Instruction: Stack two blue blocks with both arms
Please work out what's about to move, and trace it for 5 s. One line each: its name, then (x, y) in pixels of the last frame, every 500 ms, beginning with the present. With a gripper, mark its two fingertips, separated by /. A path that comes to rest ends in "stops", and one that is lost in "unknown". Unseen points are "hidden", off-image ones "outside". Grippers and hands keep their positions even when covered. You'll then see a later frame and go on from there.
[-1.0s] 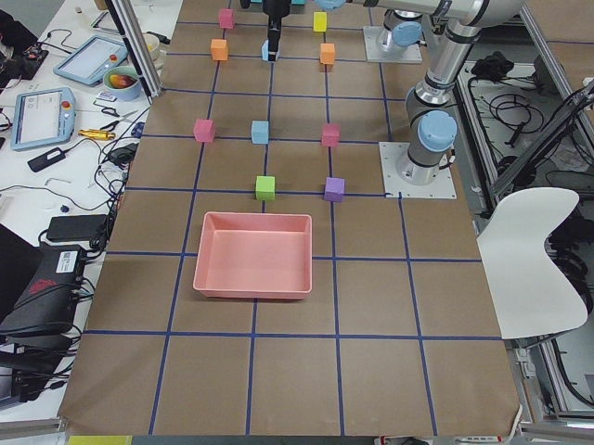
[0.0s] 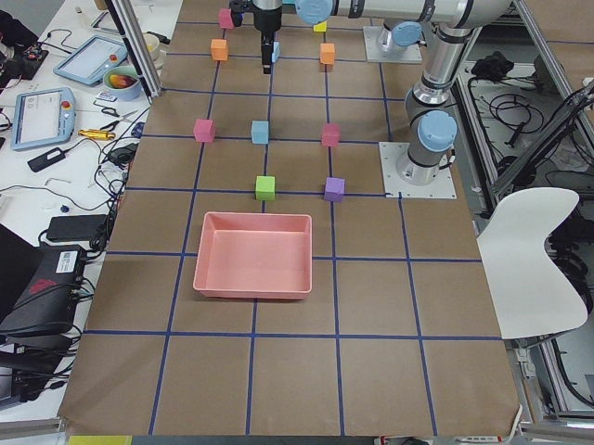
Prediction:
light blue block: (260, 132) (260, 132) (260, 132) (260, 132) (260, 132) (259, 131) (258, 131) (257, 131) (257, 131) (252, 127) (245, 119)
light blue block: (270, 51) (270, 51) (270, 51) (270, 51) (270, 51) (266, 49) (252, 43) hidden hidden hidden hidden
robot's left gripper: (267, 76)/(267, 58) (257, 96)/(256, 78) (255, 120)/(255, 103) (256, 127)/(258, 110) (255, 135)/(257, 119) (259, 139)/(260, 125) (257, 136)/(258, 127) (257, 134)/(259, 125) (257, 137)/(258, 128) (250, 132)/(251, 122) (243, 125)/(245, 115)
robot's right gripper: outside outside (259, 11)/outside (260, 40)/(267, 28) (268, 55)/(275, 43) (268, 57)/(272, 49) (252, 48)/(256, 41) (238, 64)/(241, 56) (237, 84)/(238, 76) (242, 91)/(242, 83) (242, 94)/(242, 80)

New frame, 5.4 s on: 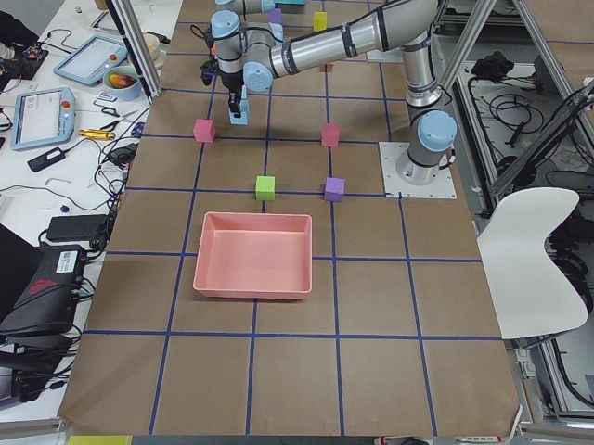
light blue block: (239, 112) (234, 96) (233, 80) (234, 75) stops
robot's left gripper: (238, 118)/(239, 108) (233, 102)/(233, 92) (232, 83)/(230, 74) (235, 80)/(233, 73) (237, 80)/(235, 72) (238, 82)/(236, 74) (239, 80)/(236, 65) (234, 75)/(232, 58) (235, 77)/(238, 58) (254, 64)/(257, 44) (261, 70)/(263, 51)
robot's right gripper: (237, 81)/(238, 67) (236, 23)/(239, 10) outside outside outside outside outside stops

